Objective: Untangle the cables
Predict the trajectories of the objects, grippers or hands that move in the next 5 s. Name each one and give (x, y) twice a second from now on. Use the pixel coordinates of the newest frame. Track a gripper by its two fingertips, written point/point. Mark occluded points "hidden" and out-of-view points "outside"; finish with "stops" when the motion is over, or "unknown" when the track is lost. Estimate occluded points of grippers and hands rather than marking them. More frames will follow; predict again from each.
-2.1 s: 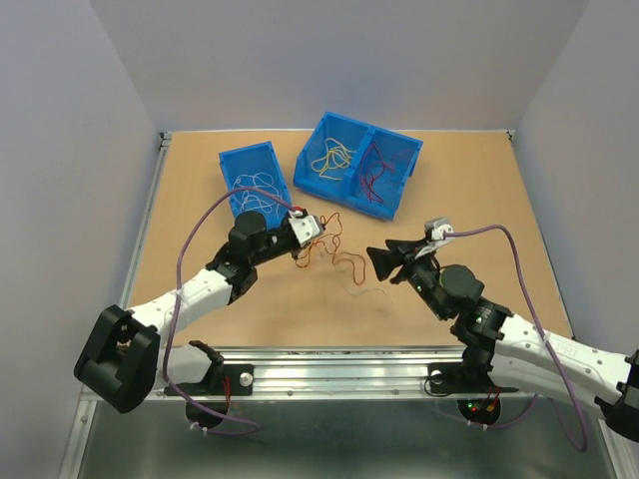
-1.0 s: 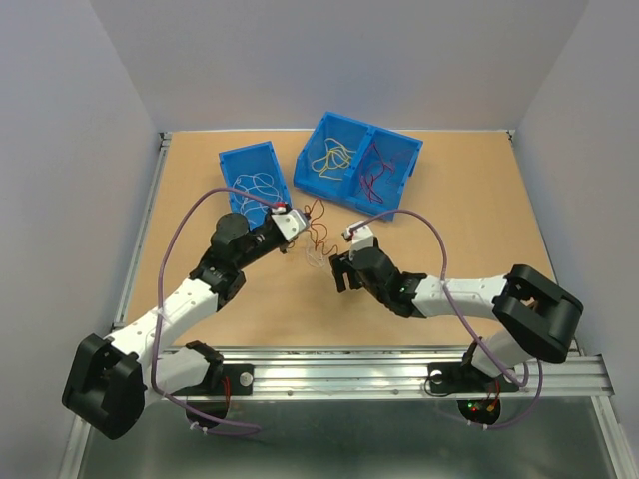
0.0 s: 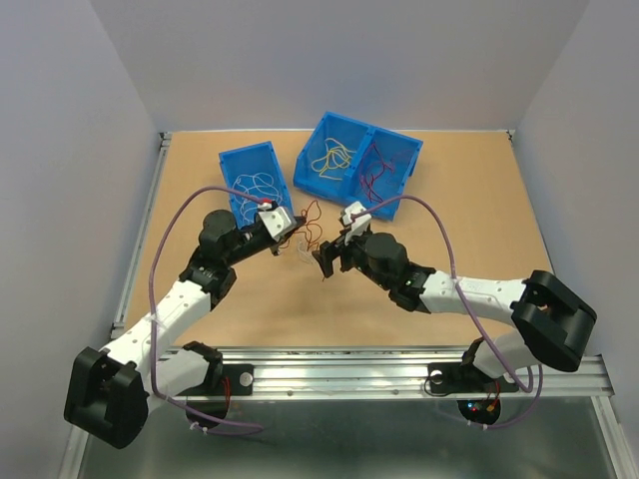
red cable: (309, 232) (316, 253) (322, 259) (328, 257) (326, 261) (329, 256) (334, 251) (372, 219) (461, 153) (411, 168) (368, 169)
yellow cable: (303, 237) (305, 253) (309, 253) (309, 258) (309, 263) (312, 260) (320, 251) (334, 240) (339, 236) stops
white cable: (309, 252) (318, 273) (327, 287) (334, 293) (334, 294) (334, 294) (337, 296) (344, 294) (339, 279) (338, 275) (338, 274)
robot's left gripper: (305, 219)/(305, 219) (313, 234)/(313, 234) (300, 219)/(312, 251) (296, 209)/(312, 238) (312, 216)/(321, 240) (311, 221)/(318, 243) (324, 230)/(326, 238) (339, 213)/(340, 213) (323, 221)/(329, 233) (313, 212)/(318, 220) (293, 200)/(300, 208)
robot's right gripper: (312, 250)/(338, 232) (302, 238)/(324, 216) (313, 226)/(313, 226) (320, 226)/(320, 226) (317, 230)/(317, 230) (319, 224)/(319, 224) (319, 218)/(319, 218) (343, 198)/(343, 198) (431, 105)/(431, 105) (411, 106)/(411, 106) (372, 118)/(372, 118)

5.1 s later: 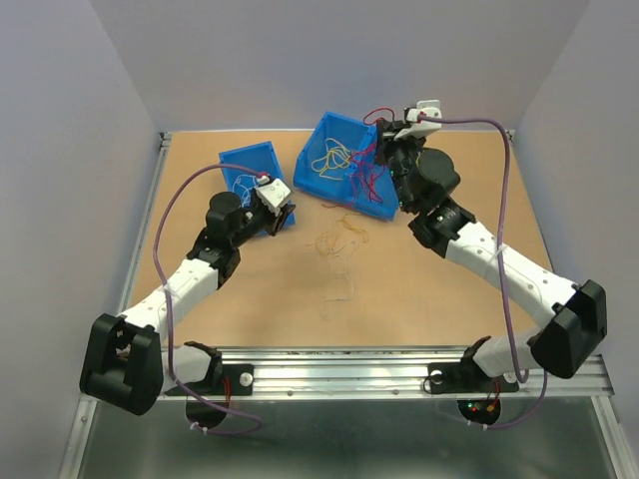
red cable: (366, 166) (387, 155) (398, 149) (388, 159) (380, 171) (373, 186) (374, 187) (376, 183) (377, 179) stops
robot's left gripper: (288, 198)/(295, 206) (285, 198)/(293, 205) (285, 197)/(293, 205) (285, 197)/(293, 205) (285, 198)/(293, 205) (285, 198)/(293, 205) (285, 198)/(293, 206) (282, 197)/(294, 209) (286, 201)/(301, 219) (301, 214)/(314, 233) (298, 212)/(311, 230)
robot's right gripper: (380, 118)/(380, 118) (402, 102)/(402, 102) (416, 100)/(416, 100) (411, 117)/(411, 117) (403, 130)/(403, 130) (380, 157)/(380, 157) (378, 173)/(378, 173) (383, 158)/(392, 160) (382, 156)/(407, 161) (355, 230)/(381, 226) (337, 228)/(366, 229)

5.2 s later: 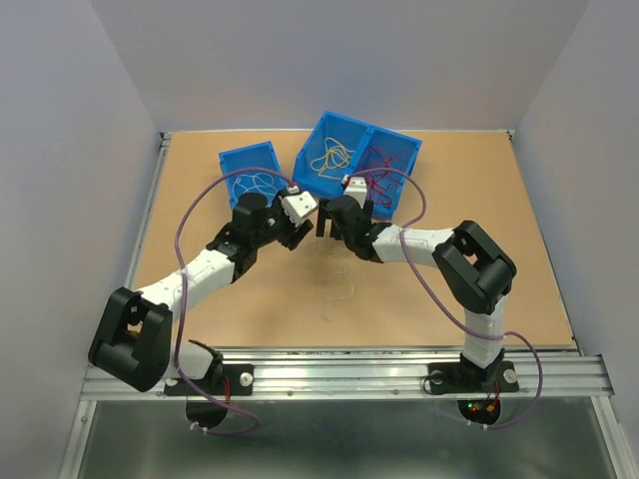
yellow cable: (340, 236) (341, 237) (337, 231) (327, 199) (320, 159) (328, 158) stops
white cable: (338, 273) (338, 273) (338, 272) (338, 271) (338, 269) (338, 269) (338, 269) (338, 269) (338, 269) (338, 272) (322, 253)
robot's left gripper: (297, 210)/(311, 228) (296, 208)/(310, 227) (295, 206)/(309, 225) (284, 200)/(300, 218) (264, 188)/(283, 202) (265, 189)/(284, 203) (266, 190)/(284, 204) (269, 192)/(286, 207) (270, 193)/(287, 208) (271, 195)/(288, 210) (263, 190)/(281, 204)
robot's right gripper: (324, 221)/(354, 222) (338, 227)/(361, 228) (341, 232)/(341, 232) (324, 172)/(324, 172) (323, 125)/(323, 125) (337, 142)/(339, 143) (323, 148)/(352, 149) (324, 223)/(354, 215) (332, 268)/(358, 255) (337, 259)/(344, 256) (332, 253)/(332, 253)

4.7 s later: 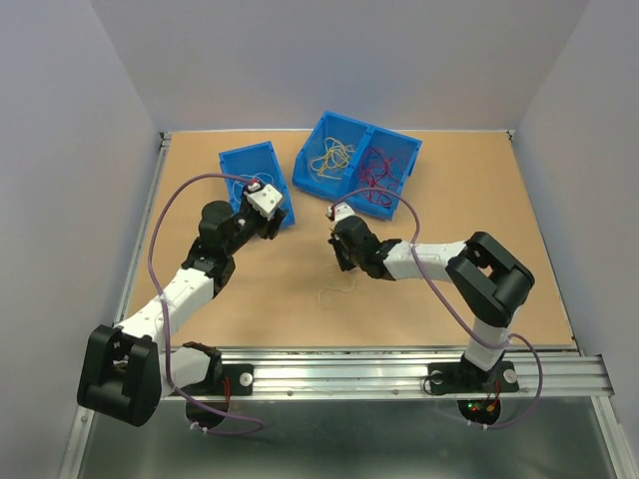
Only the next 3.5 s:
white cable: (338, 273) (307, 235) (272, 189) (256, 180) (250, 190) stops
robot's left gripper: (271, 195)/(288, 210) (238, 178)/(260, 188) (178, 173)/(201, 170) (173, 174)/(195, 170) (173, 173)/(195, 169) (193, 174)/(214, 175) (202, 174)/(224, 178) (202, 175)/(225, 180)
robot's right gripper: (339, 258)/(339, 258) (322, 237)/(322, 237) (277, 178)/(277, 178) (247, 161)/(247, 161) (248, 177)/(262, 171) (272, 185)/(297, 171) (374, 233)/(404, 222) (406, 232)/(437, 227)

